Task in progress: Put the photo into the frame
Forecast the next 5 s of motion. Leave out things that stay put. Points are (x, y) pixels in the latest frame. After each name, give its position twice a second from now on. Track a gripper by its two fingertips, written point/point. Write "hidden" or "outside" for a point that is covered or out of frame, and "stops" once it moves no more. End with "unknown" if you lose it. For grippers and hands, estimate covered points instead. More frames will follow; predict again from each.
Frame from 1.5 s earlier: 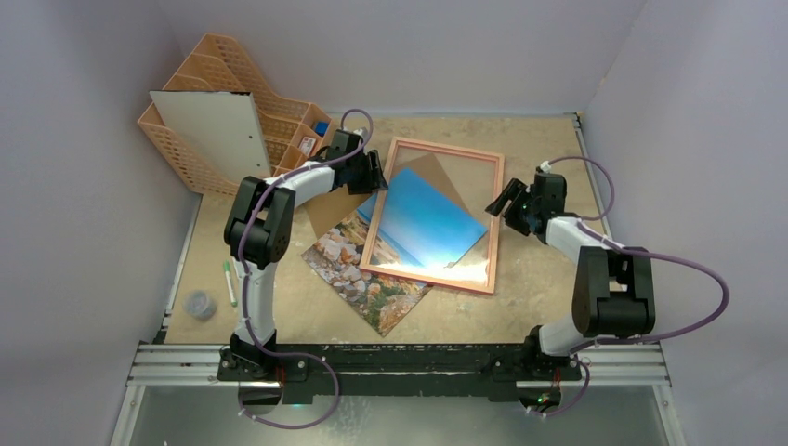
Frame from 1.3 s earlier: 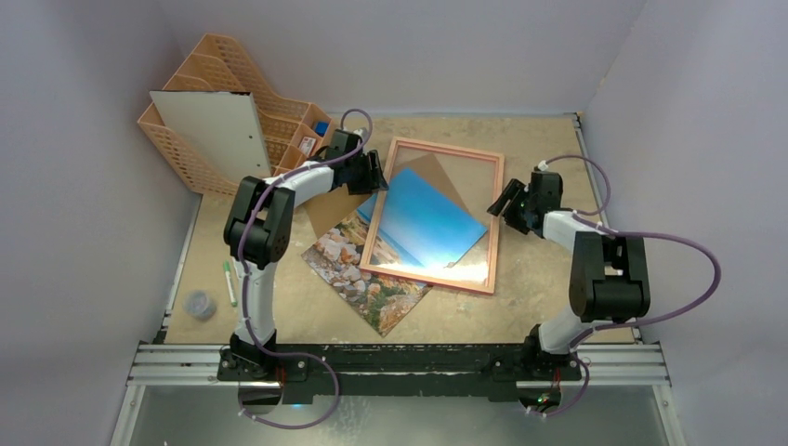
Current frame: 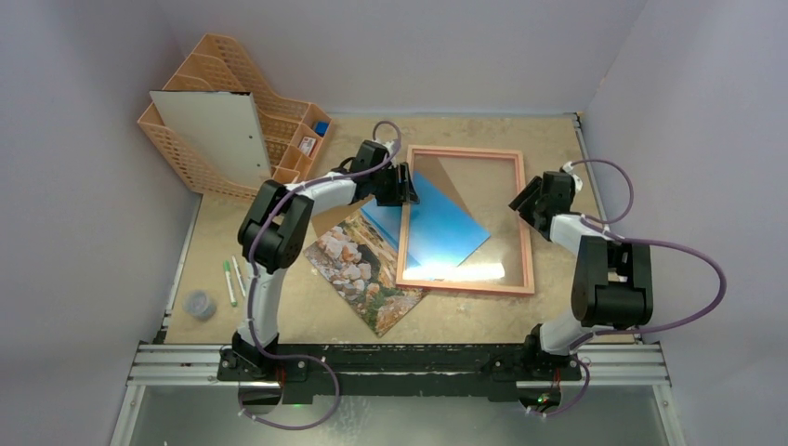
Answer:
seaside photo: (394, 246) (394, 246) (394, 246) (394, 246) (394, 246) (388, 237) (381, 225) (358, 194) (344, 153) (357, 149) (371, 169)
robot's left gripper: (404, 204)/(419, 201) (379, 205)/(404, 204) (304, 224)/(331, 213) (297, 253)/(318, 235) (309, 252)/(322, 235) (323, 238)/(327, 233) (324, 213)/(325, 212) (302, 156)/(304, 155) (311, 102)/(313, 103) (355, 132)/(357, 133) (367, 162)/(368, 164)
robot's right gripper: (512, 203)/(528, 216) (517, 191)/(537, 209) (456, 209)/(474, 220) (420, 223)/(437, 231) (416, 217)/(434, 225) (415, 215)/(432, 224) (417, 213)/(434, 221) (420, 210)/(440, 220) (405, 182)/(427, 193) (402, 153)/(418, 171) (437, 137)/(443, 162)

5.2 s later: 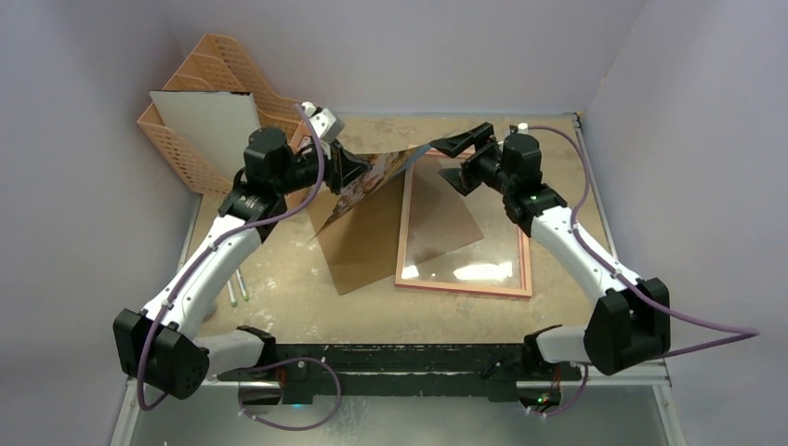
seaside photo: (376, 176) (382, 184) (385, 189) (386, 183) (398, 181) (418, 197) (443, 207) (455, 208) (458, 211) (460, 214) (462, 217)
robot's left gripper: (370, 163)/(371, 165) (382, 181)/(384, 183) (384, 184)/(385, 186) (385, 184)/(386, 187) (384, 179)/(394, 206) (385, 170)/(400, 190) (382, 181)/(400, 190) (381, 183)/(399, 190) (380, 184)/(398, 189) (379, 192)/(398, 194) (377, 194)/(396, 195)
robot's right gripper: (433, 143)/(440, 169) (422, 150)/(433, 176) (422, 160)/(428, 175) (420, 172)/(422, 175) (427, 172)/(427, 172) (458, 195)/(458, 195) (486, 212)/(486, 212) (503, 213)/(503, 213) (505, 212)/(505, 212) (513, 209)/(513, 209) (500, 210)/(500, 210)

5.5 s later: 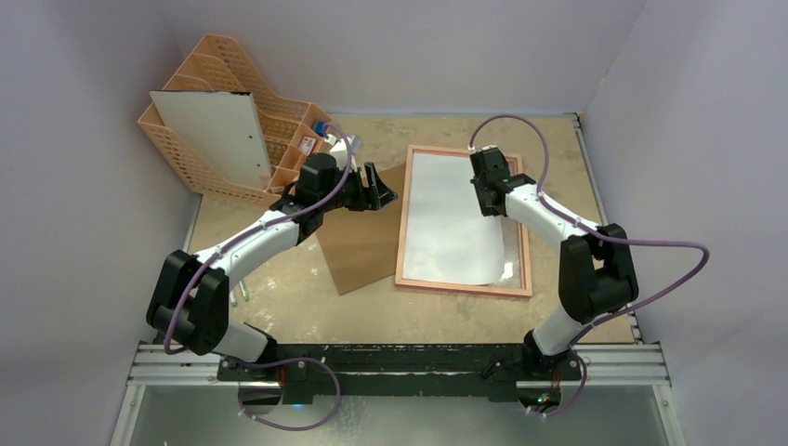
wooden picture frame: (464, 218) (464, 218) (464, 218) (464, 218) (464, 218) (467, 219) (498, 221) (525, 222) (537, 222) stops
seaside photo: (457, 218) (464, 218) (464, 218) (464, 218) (464, 218) (467, 219) (498, 221) (525, 222) (537, 222) stops
brown backing board: (390, 221) (390, 221) (390, 221) (390, 221) (390, 221) (390, 221) (394, 222) (403, 222) (410, 222) stops
robot's left gripper: (377, 195)/(396, 195) (374, 197)/(394, 196) (367, 200)/(388, 199) (340, 197)/(365, 192) (332, 194)/(357, 186) (352, 204)/(375, 198) (355, 228)/(375, 222) (354, 225)/(375, 220) (367, 174)/(390, 173) (381, 192)/(396, 194) (372, 191)/(388, 191)
robot's right gripper: (493, 208)/(499, 206) (496, 205)/(524, 201) (474, 180)/(503, 182) (375, 208)/(393, 210) (363, 204)/(381, 207) (379, 205)/(399, 208) (412, 198)/(434, 204) (441, 202)/(463, 211) (446, 200)/(468, 209) (446, 192)/(467, 200) (452, 177)/(473, 187)

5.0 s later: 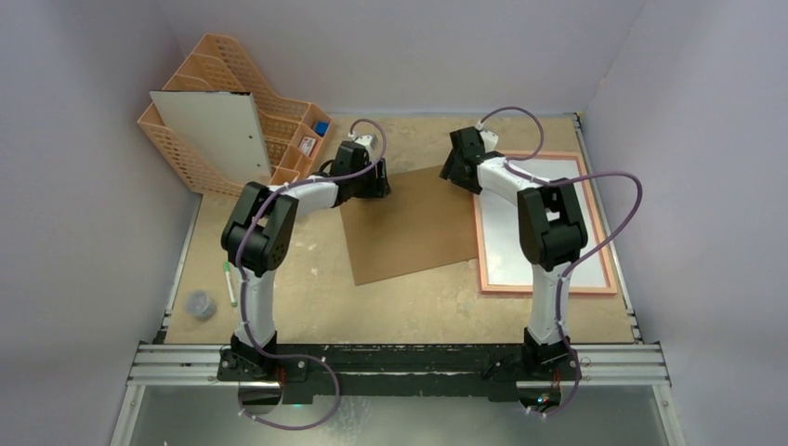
brown backing board: (414, 221) (415, 221) (416, 221) (416, 221) (408, 222) (403, 218) (399, 196) (404, 201) (404, 207) stops
robot's left gripper: (371, 191)/(388, 191) (367, 163)/(389, 167) (366, 171)/(384, 177) (369, 176)/(383, 182) (362, 185)/(374, 191) (347, 194)/(361, 198) (340, 200)/(356, 203) (348, 224)/(364, 224) (342, 229)/(366, 227) (340, 218)/(365, 214) (346, 216)/(364, 212)
robot's right gripper: (452, 177)/(473, 186) (450, 192)/(470, 200) (423, 233)/(445, 246) (430, 248)/(451, 268) (419, 245)/(438, 264) (421, 238)/(440, 253) (430, 201)/(450, 211) (435, 189)/(456, 197) (437, 194)/(459, 203) (440, 198)/(463, 207) (436, 203)/(455, 211)

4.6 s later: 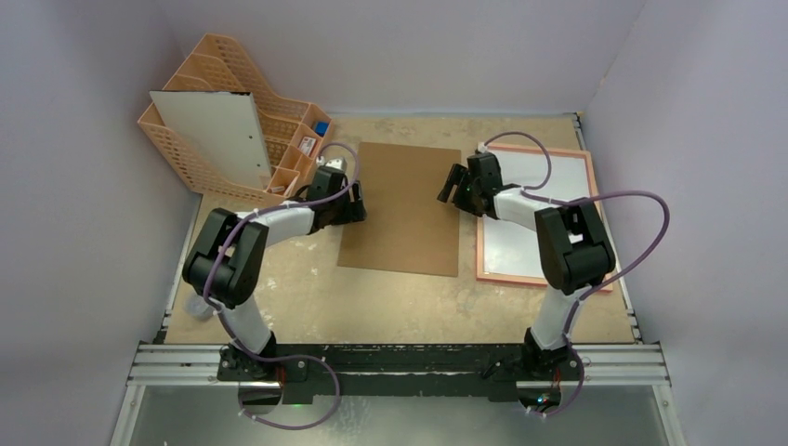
brown backing board: (404, 207) (404, 208) (420, 205) (443, 215) (451, 219) (453, 219) (449, 208) (447, 195) (455, 182) (501, 139) (563, 135)
robot's left gripper: (342, 217)/(365, 214) (347, 216)/(365, 212) (363, 217)/(378, 215) (385, 221)/(399, 220) (390, 223)/(406, 222) (392, 224)/(408, 223) (393, 225)/(409, 224) (394, 228)/(410, 227) (393, 229)/(410, 228) (401, 229)/(418, 228) (458, 223)/(477, 223)
robot's right gripper: (439, 199)/(461, 208) (436, 201)/(456, 209) (453, 190)/(473, 201) (479, 205)/(498, 218) (483, 208)/(507, 225) (485, 213)/(504, 228) (474, 190)/(484, 195) (475, 187)/(479, 189) (484, 170)/(484, 170) (525, 132)/(525, 132) (586, 141)/(586, 141)

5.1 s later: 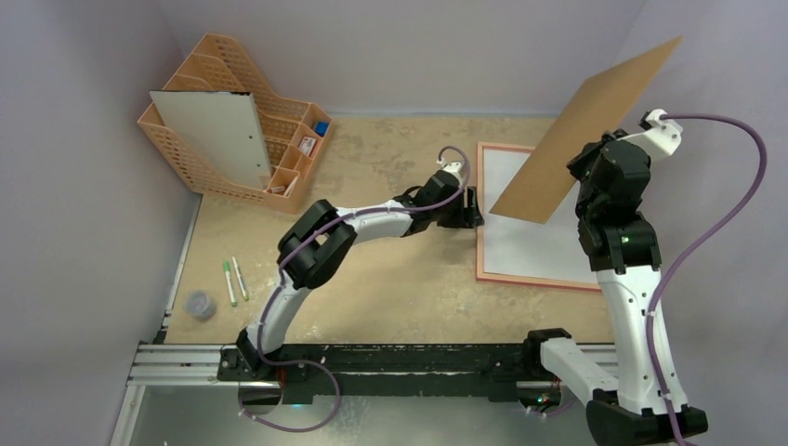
wooden picture frame: (542, 213) (534, 215) (519, 220) (472, 227) (428, 231) (410, 234) (410, 234) (409, 234) (404, 234) stops
seaside photo: (542, 213) (534, 215) (519, 220) (472, 227) (428, 231) (410, 234) (410, 234) (409, 234) (404, 234) stops
brown backing board: (576, 137) (578, 139) (567, 142) (536, 145) (518, 133) (530, 138) (513, 154) (476, 167) (458, 174) stops
robot's left gripper: (463, 221)/(482, 221) (473, 217)/(487, 217) (472, 216)/(479, 216) (405, 222)/(412, 222) (357, 238)/(363, 238) (338, 238)/(351, 236) (338, 207)/(357, 204) (342, 173)/(374, 164) (372, 166)/(397, 155) (412, 123)/(437, 113) (416, 124)/(443, 113)
robot's right gripper: (592, 143)/(592, 143) (598, 148)/(598, 148) (596, 149)/(596, 149) (556, 143)/(556, 143) (542, 128)/(542, 128) (552, 129)/(552, 129) (526, 140)/(526, 140) (480, 156)/(480, 156) (455, 162)/(455, 162) (449, 163)/(449, 163) (440, 162)/(442, 161)

